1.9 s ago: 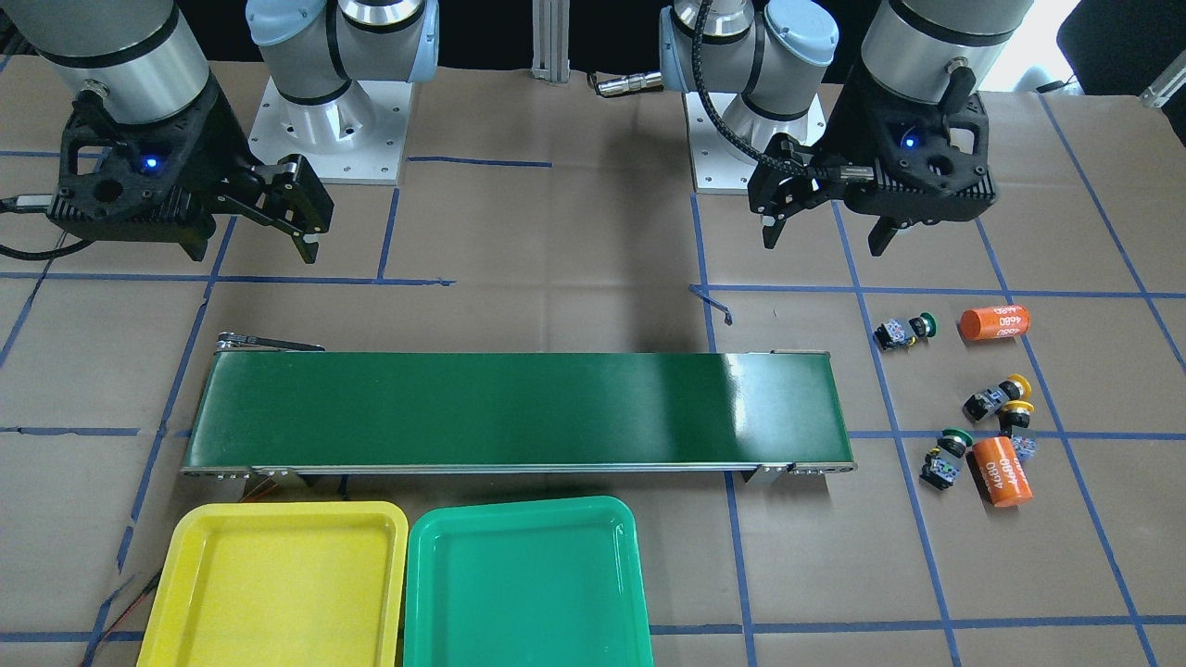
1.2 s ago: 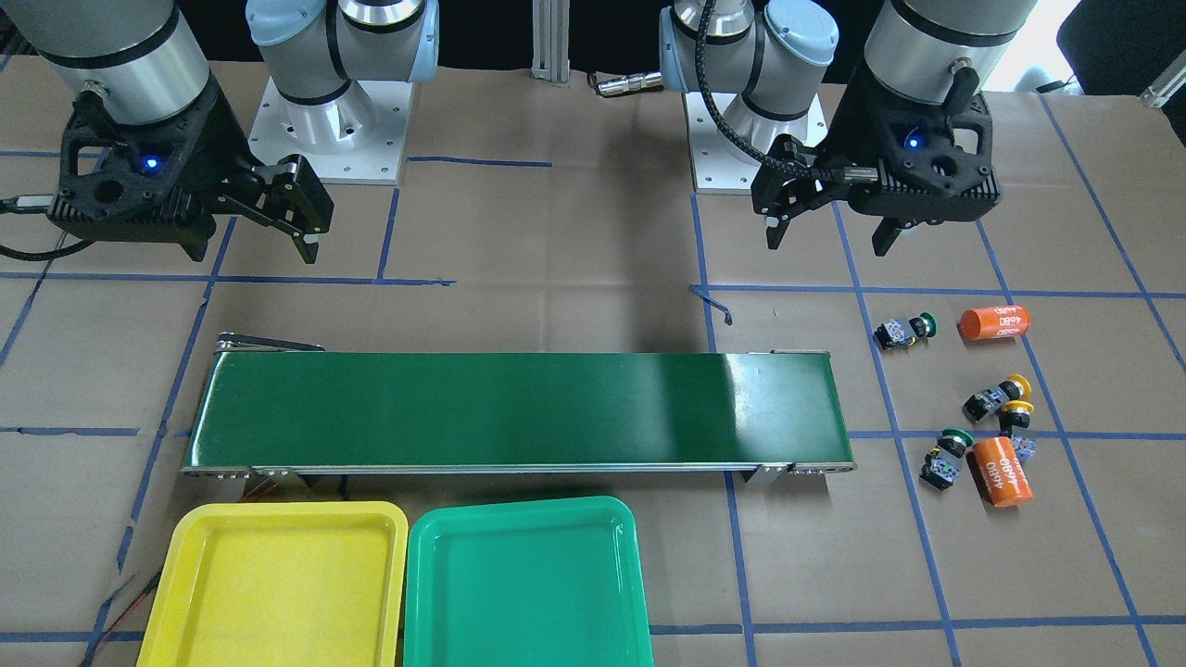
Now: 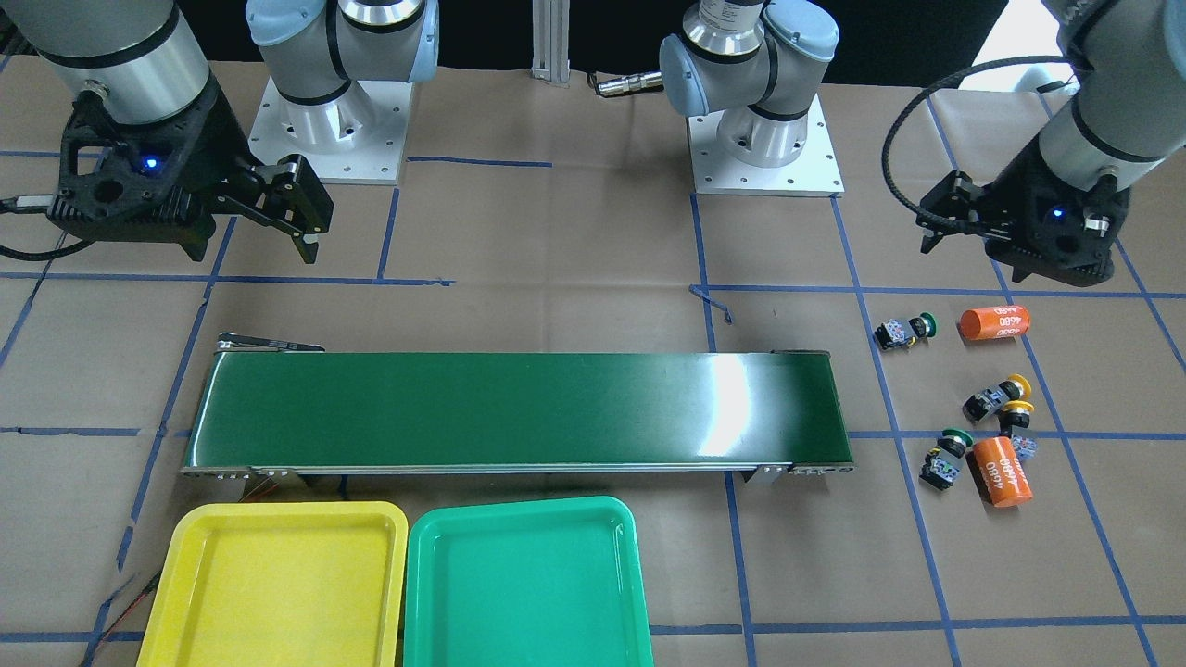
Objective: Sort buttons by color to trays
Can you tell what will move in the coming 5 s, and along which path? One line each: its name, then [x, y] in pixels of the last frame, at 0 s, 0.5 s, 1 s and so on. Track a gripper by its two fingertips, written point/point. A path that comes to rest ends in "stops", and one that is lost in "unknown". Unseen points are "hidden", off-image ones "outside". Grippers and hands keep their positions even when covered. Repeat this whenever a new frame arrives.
green push button: [906, 332] [906, 332] [906, 332] [906, 332] [906, 332] [912, 335] [921, 340] [898, 355] [852, 375] [806, 395] [766, 405]
robot's left gripper: [1006, 274]/[924, 248] [1015, 317]/[953, 272] [962, 359]/[918, 307] [932, 363]/[900, 311] [916, 362]/[886, 312] [916, 361]/[893, 325] [924, 355]/[909, 334] [912, 370]/[900, 345] [833, 397]/[827, 369] [783, 412]/[779, 384] [798, 428]/[788, 370]
robot's right gripper: [309, 256]/[207, 253] [309, 256]/[207, 253] [309, 256]/[207, 253] [309, 256]/[207, 253] [309, 256]/[207, 253] [309, 256]/[207, 253] [309, 257]/[208, 254] [309, 256]/[207, 253] [310, 256]/[208, 254] [315, 241]/[214, 267] [314, 221]/[234, 275]

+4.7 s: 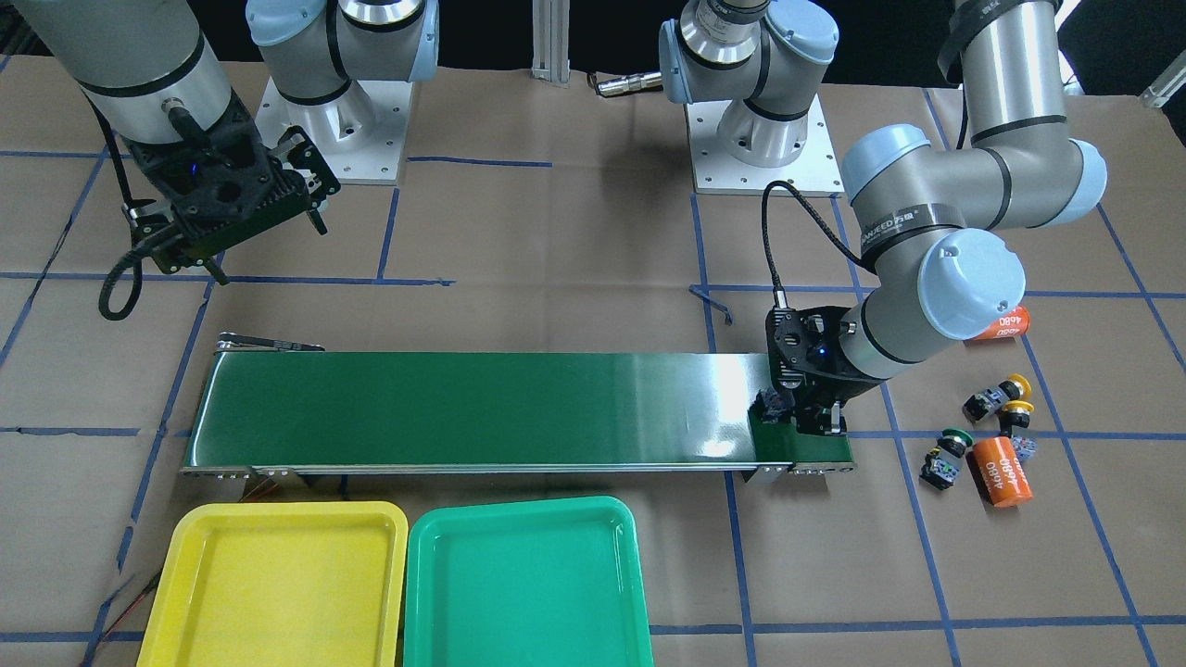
green push button: [786, 404] [750, 406] [712, 408] [671, 408] [630, 408] [590, 408] [550, 407] [510, 407] [471, 406] [425, 420] [379, 437]
green push button: [947, 458] [947, 458] [947, 458] [947, 458] [947, 458] [947, 458] [934, 454] [882, 440] [830, 426] [792, 417] [756, 408]
robot's left gripper: [783, 416]/[779, 383] [840, 436]/[816, 368] [966, 459]/[909, 402] [989, 474]/[925, 431] [980, 477]/[920, 438] [966, 480]/[920, 449] [960, 470]/[933, 452] [931, 452]/[907, 427] [834, 444]/[825, 414] [772, 418]/[768, 389] [769, 413]/[761, 373]
robot's right gripper: [317, 231]/[225, 274] [311, 216]/[250, 283] [304, 222]/[275, 299] [325, 236]/[304, 311] [341, 253]/[324, 326] [368, 274]/[355, 346] [437, 314]/[428, 383] [493, 367]/[485, 433] [477, 378]/[473, 442] [433, 395]/[428, 446] [390, 409]/[385, 438]

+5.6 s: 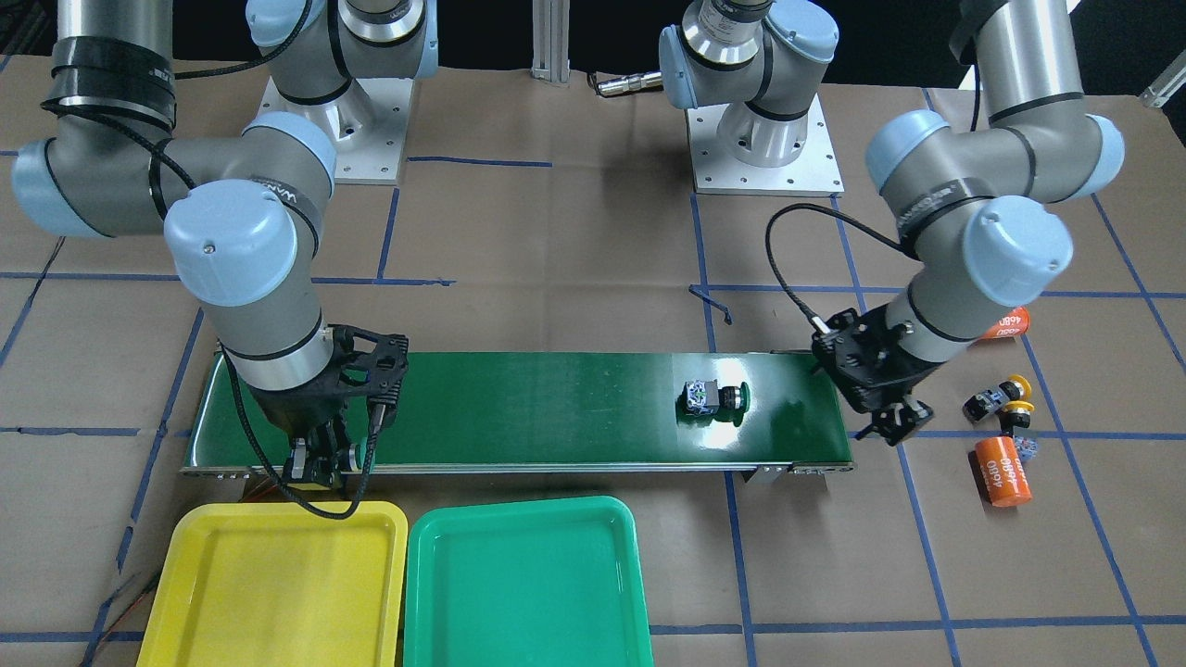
green push button: [326, 456] [430, 534] [493, 558] [521, 554] stops
green push button: [715, 398] [677, 398] [638, 398] [598, 398] [559, 398] [520, 398] [482, 398] [445, 398] [403, 398] [363, 403] [326, 426]
orange cylinder: [1003, 471] [1003, 471] [1003, 471] [994, 468] [966, 458] [938, 448] [889, 436] [798, 419] [765, 408] [731, 397] [691, 393]
robot's left gripper: [855, 433]/[815, 374] [987, 456]/[927, 410] [1048, 476]/[982, 449] [1036, 486]/[974, 466] [1017, 484]/[978, 472] [997, 465]/[960, 449] [891, 450]/[862, 419] [798, 440]/[786, 404] [769, 424]/[761, 389] [794, 438]/[776, 372] [927, 446]/[886, 384]
robot's right gripper: [345, 450]/[337, 481] [431, 535]/[428, 569] [517, 534]/[517, 575] [475, 496]/[469, 574] [398, 385]/[386, 464] [397, 325]/[386, 398] [436, 348]/[423, 415] [441, 357]/[431, 420] [417, 363]/[409, 422] [374, 383]/[368, 418] [337, 398]/[330, 427]

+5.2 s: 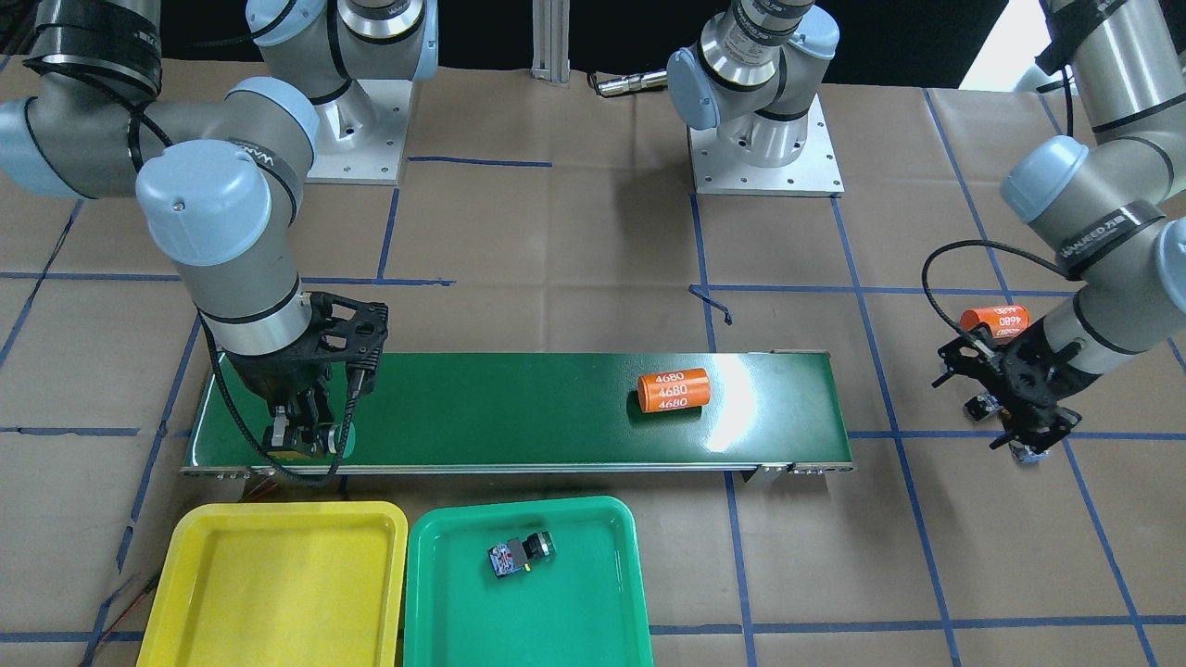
green push button: [309, 437] [391, 498] [473, 558] [530, 600] stops
orange cylinder: [673, 391] [634, 392] [594, 392] [555, 393] [516, 393] [476, 392] [437, 391] [398, 391] [358, 391] [318, 391] [276, 392]
yellow push button: [1021, 432] [1022, 432] [1024, 432] [1025, 433] [1026, 435] [993, 437] [875, 431] [771, 408] [737, 403] [703, 401] [664, 400]
robot's left gripper: [986, 444]/[934, 388] [1070, 463]/[1004, 425] [1067, 464]/[1002, 438] [1045, 459]/[997, 441] [1037, 455]/[1007, 443] [1005, 458]/[974, 440] [849, 455]/[833, 426] [746, 426]/[742, 397] [743, 424]/[738, 383] [848, 423]/[819, 360] [981, 411]/[934, 357]
robot's right gripper: [329, 424]/[322, 455] [405, 532]/[402, 567] [511, 582]/[513, 617] [510, 545]/[514, 618] [420, 436]/[413, 523] [383, 315]/[371, 394] [368, 283]/[355, 359] stops

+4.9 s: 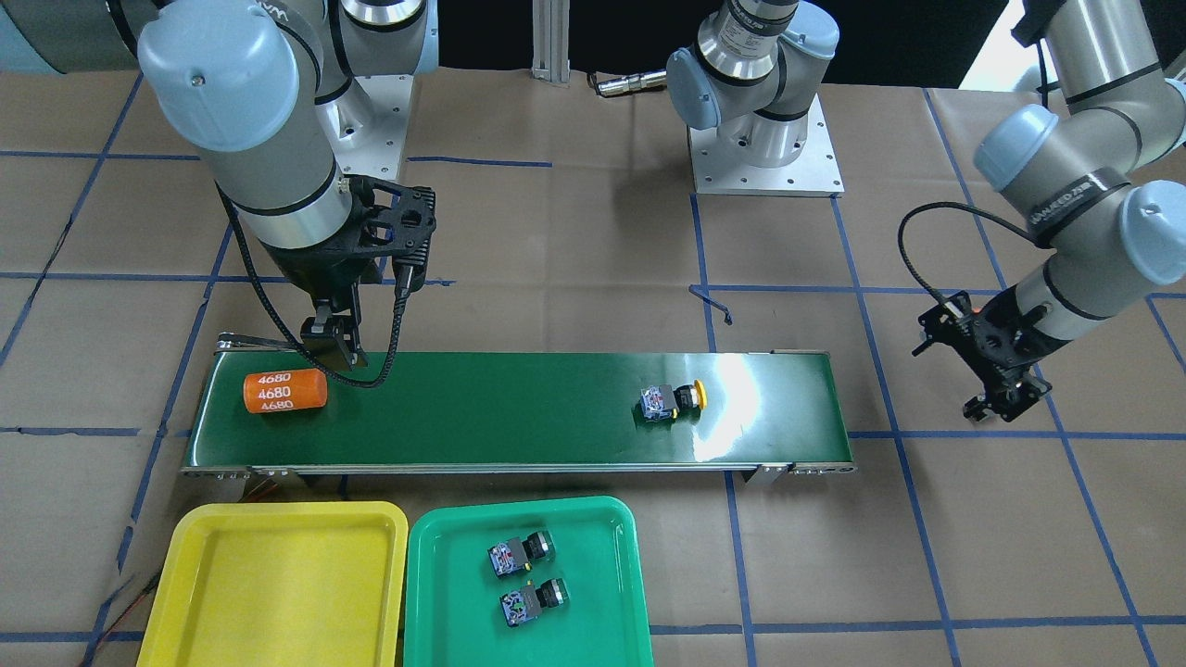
orange cylinder: [285, 391] [240, 395] [194, 399] [153, 410] [113, 425] stops
yellow push button: [673, 400] [632, 400] [591, 400] [552, 399] [514, 398] [472, 402] [431, 405] [386, 408] [327, 411] [301, 502] [297, 560]
yellow push button: [997, 396] [997, 396] [997, 396] [988, 390] [974, 379] [900, 383] [823, 387] [756, 391] [717, 389] [679, 390] [640, 391]
robot's left gripper: [962, 412]/[916, 356] [1010, 427]/[968, 373] [1001, 434]/[965, 383] [986, 420]/[970, 397] [959, 399]/[945, 379] [846, 401]/[837, 378] [762, 395]/[757, 372] [780, 415]/[769, 360] [917, 380]/[884, 320] [997, 330]/[965, 274] [1017, 338]/[991, 285]
robot's right gripper: [374, 284]/[359, 359] [378, 289]/[364, 363] [405, 319]/[391, 390] [474, 355]/[463, 424] [513, 376]/[506, 442] [493, 383]/[486, 448] [436, 383]/[426, 442] [393, 394]/[387, 431] [336, 402]/[330, 432] [304, 483]/[298, 516] [305, 553]/[300, 588]

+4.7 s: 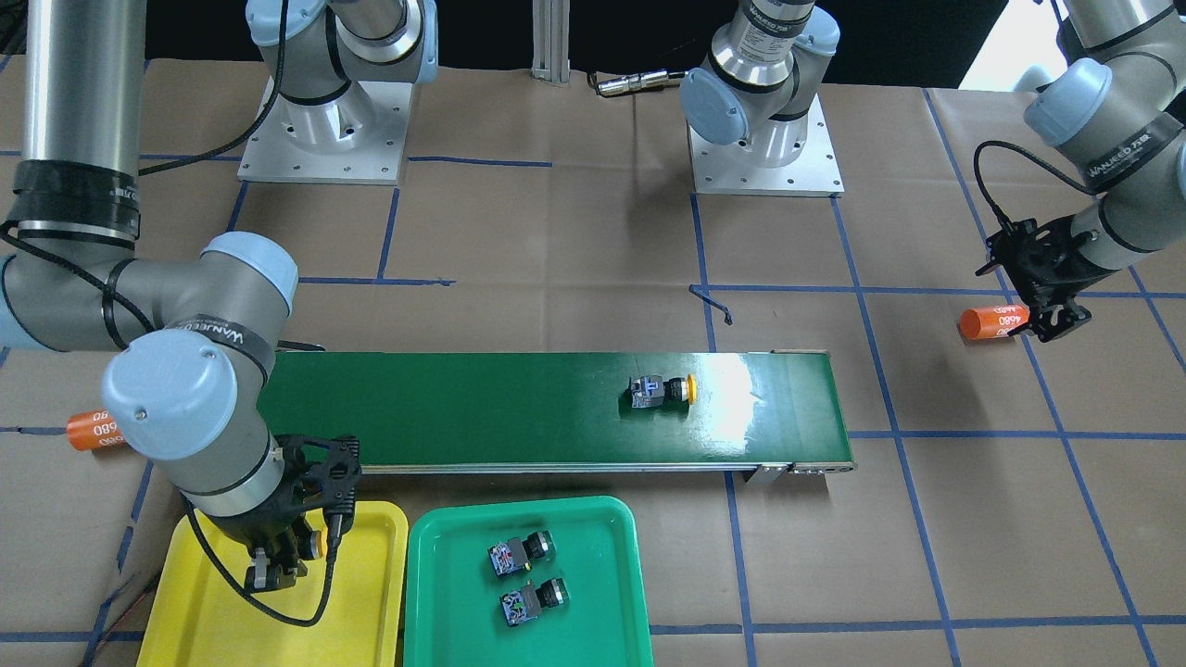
yellow push button: [291, 548] [302, 569] [309, 584] stops
yellow push button: [662, 391] [622, 391] [583, 391] [544, 391] [504, 391] [464, 391] [423, 391] [382, 391] [335, 394] [285, 412] [225, 481]
orange cylinder: [995, 322] [995, 322] [995, 324] [993, 328] [992, 332] [942, 346] [861, 368] [780, 389] [760, 395] [740, 398] [703, 398]
robot's left gripper: [1008, 331]/[978, 277] [1020, 336]/[997, 285] [1005, 333]/[985, 285] [992, 340]/[976, 303] [1000, 349]/[988, 321] [957, 366]/[945, 333] [839, 383]/[830, 348] [776, 410]/[772, 376] [768, 416]/[764, 382] [778, 420]/[768, 360] [808, 358]/[776, 291]
robot's right gripper: [302, 530]/[297, 565] [302, 546]/[294, 602] [290, 493]/[268, 578] [357, 375]/[333, 454] [442, 330]/[431, 401] [452, 349]/[448, 415] [398, 365]/[390, 429] [386, 368]/[377, 429] [352, 388]/[347, 411] [292, 390]/[285, 413] [226, 444]/[216, 470]

